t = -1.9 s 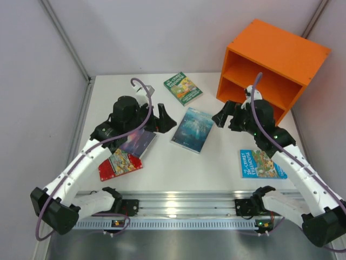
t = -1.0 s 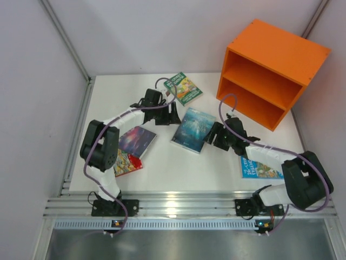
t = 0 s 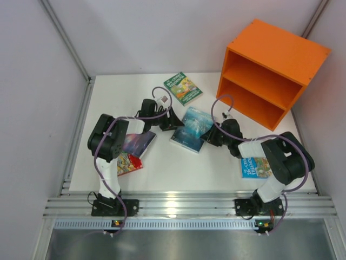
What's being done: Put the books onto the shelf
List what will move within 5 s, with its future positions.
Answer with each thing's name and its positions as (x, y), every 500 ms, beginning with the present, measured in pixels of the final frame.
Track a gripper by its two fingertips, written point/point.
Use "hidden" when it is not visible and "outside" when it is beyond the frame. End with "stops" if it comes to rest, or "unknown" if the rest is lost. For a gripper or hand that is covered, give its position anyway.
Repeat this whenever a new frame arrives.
teal ocean-cover book: (192, 129) (200, 128) (203, 128) (200, 127) (195, 125) (188, 123) (191, 122) (196, 122) (197, 124) (215, 116) (234, 107)
robot's left gripper: (179, 128)/(186, 125) (188, 113)/(191, 110) (201, 132)/(204, 132) (191, 142)/(197, 142) (181, 138)/(187, 136) (181, 140)/(187, 138) (184, 129)/(191, 127) (187, 126)/(193, 124) (168, 116)/(178, 110) (152, 125)/(161, 117) (150, 131)/(160, 124)
robot's right gripper: (200, 137)/(203, 139) (197, 141)/(200, 142) (199, 140)/(203, 142) (201, 138)/(207, 140) (199, 134)/(207, 138) (196, 125)/(201, 131) (193, 120)/(200, 125) (197, 123)/(200, 124) (197, 128)/(201, 127) (218, 120)/(222, 116) (233, 108)/(235, 105)

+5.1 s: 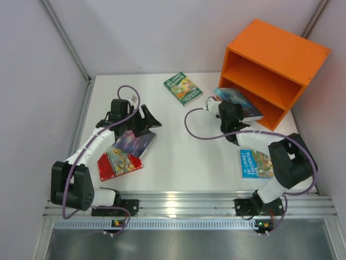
robot's right gripper: (237, 108)/(240, 105) (235, 114)/(240, 107) (237, 123)/(243, 116) (240, 121)/(244, 115) (239, 114)/(242, 110) (238, 111)/(240, 107) (235, 119)/(240, 111) (238, 116)/(242, 111) (242, 114)/(245, 110) (241, 113)/(244, 108) (239, 113)/(243, 107)

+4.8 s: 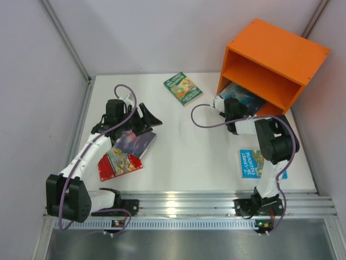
robot's left gripper: (152, 128)/(161, 122) (152, 128)/(161, 123) (152, 129)/(160, 123) (151, 129)/(160, 123) (151, 129)/(160, 123) (151, 128)/(160, 123) (147, 128)/(157, 121) (115, 128)/(123, 117) (119, 143)/(127, 131) (116, 146)/(124, 134) (118, 146)/(125, 134)
robot's right gripper: (238, 113)/(244, 106) (241, 112)/(243, 108) (241, 111)/(243, 108) (242, 110)/(244, 107) (243, 108)/(245, 106) (244, 107)/(245, 105) (243, 107)/(246, 104) (225, 106)/(230, 101) (176, 121)/(190, 120) (153, 138)/(162, 146) (142, 135)/(149, 143)

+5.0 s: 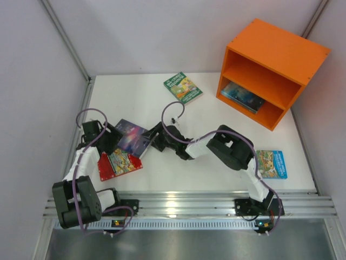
purple galaxy-cover book: (131, 138) (146, 137) (175, 138) (178, 137) (179, 138) (183, 138) (186, 141) (186, 141) (187, 140) (200, 129) (226, 110)
robot's left gripper: (118, 146)/(125, 135) (121, 146)/(129, 135) (139, 147)/(148, 136) (151, 141)/(160, 131) (157, 130)/(158, 128) (161, 129)/(162, 127) (165, 131)/(166, 130) (166, 132)/(167, 130) (166, 132)/(167, 131) (151, 117)/(156, 108) (140, 129)/(146, 120)
robot's right gripper: (142, 135)/(149, 142) (162, 137)/(163, 138) (192, 138)/(192, 140) (194, 138)/(194, 140) (192, 142)/(193, 148) (194, 141)/(204, 147) (190, 131)/(204, 127) (174, 150)/(181, 140) (183, 146)/(185, 143) (196, 136)/(196, 134) (225, 108)/(226, 106)

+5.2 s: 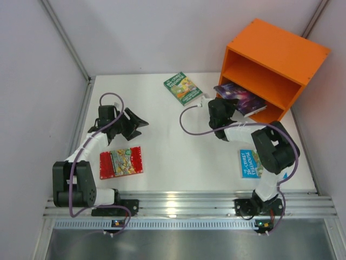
robot's left gripper: (141, 132)/(147, 123) (141, 133)/(148, 124) (142, 134)/(149, 126) (145, 139)/(151, 130) (145, 139)/(152, 131) (148, 135)/(154, 127) stops
robot's right gripper: (236, 102)/(237, 99) (242, 99)/(243, 97) (239, 106)/(242, 99) (240, 108)/(243, 103) (241, 102)/(242, 100) (241, 100)/(242, 98) (238, 108)/(243, 100) (238, 114)/(243, 105) (238, 113)/(243, 105) (240, 111)/(243, 106) (242, 108)/(244, 106)

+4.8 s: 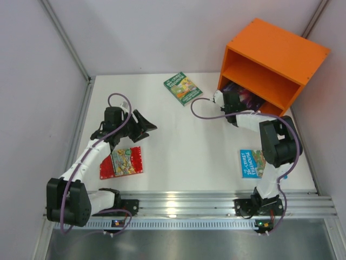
robot's left gripper: (149, 134)/(156, 127) (149, 134)/(156, 127) (149, 134)/(157, 127) (150, 134)/(157, 127) (150, 134)/(158, 128) (151, 134)/(159, 127) (152, 134)/(160, 128) (152, 135)/(160, 128) (151, 134)/(159, 127) (146, 125)/(157, 118) (154, 140)/(167, 134)
robot's right gripper: (241, 109)/(243, 106) (243, 108)/(244, 105) (243, 107)/(244, 105) (243, 105)/(244, 103) (243, 105)/(245, 103) (244, 104)/(245, 102) (244, 103)/(246, 102) (244, 104)/(246, 100) (241, 105)/(246, 99) (232, 112)/(250, 105) (232, 137)/(249, 149)

